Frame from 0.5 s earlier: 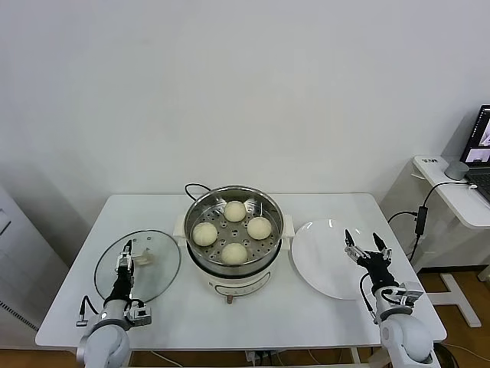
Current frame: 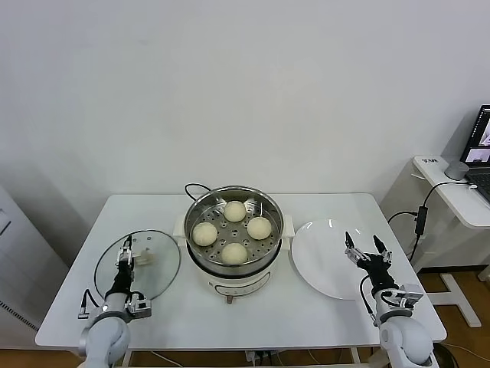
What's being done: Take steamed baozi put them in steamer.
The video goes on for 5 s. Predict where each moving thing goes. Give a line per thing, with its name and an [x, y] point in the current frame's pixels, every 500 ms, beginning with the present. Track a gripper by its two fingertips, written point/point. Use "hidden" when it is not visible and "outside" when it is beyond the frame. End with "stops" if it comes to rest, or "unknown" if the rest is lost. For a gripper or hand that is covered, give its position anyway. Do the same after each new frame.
glass lid with cream handle: [138, 268] [138, 267] [138, 267] [135, 266] [127, 263] [106, 251] [123, 228] [191, 210] [234, 213] [234, 218] [234, 222]
robot's left gripper: [130, 238]/[132, 257] [130, 233]/[133, 252] [129, 231]/[132, 249] [130, 241]/[132, 247] [123, 243]/[124, 245] [96, 227]/[97, 229] [101, 205]/[102, 207] [169, 183]/[170, 185] [220, 180]/[221, 182] [226, 186]/[227, 188] [226, 191]/[226, 193]
robot's right gripper: [377, 238]/[351, 233] [377, 238]/[351, 234] [376, 238]/[350, 234] [375, 239]/[349, 235] [375, 238]/[349, 233] [374, 239]/[348, 235] [372, 242]/[346, 237] [369, 244]/[343, 240] [367, 245]/[341, 241] stops

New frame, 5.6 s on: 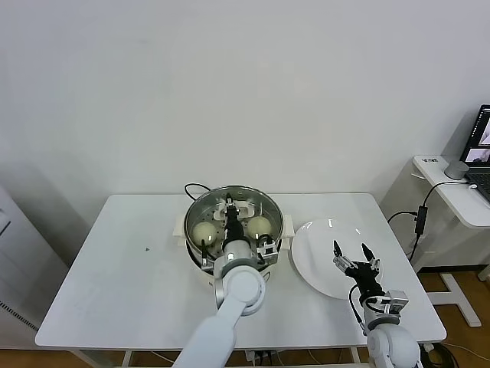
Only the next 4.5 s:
robot's left gripper: [227, 194]/[227, 196] [227, 196]/[227, 198] [228, 196]/[228, 199] [228, 192]/[231, 208] [219, 197]/[224, 220] [195, 199]/[203, 222] [129, 214]/[155, 231] [130, 238]/[163, 246] [134, 272]/[168, 276] [139, 282]/[172, 286]
robot's right gripper: [365, 246]/[339, 242] [365, 246]/[339, 242] [365, 247]/[339, 243] [366, 246]/[340, 242] [366, 246]/[340, 242] [362, 247]/[336, 243] [354, 248]/[328, 246] [353, 262]/[326, 260] [357, 276]/[329, 274] [360, 279]/[331, 277]

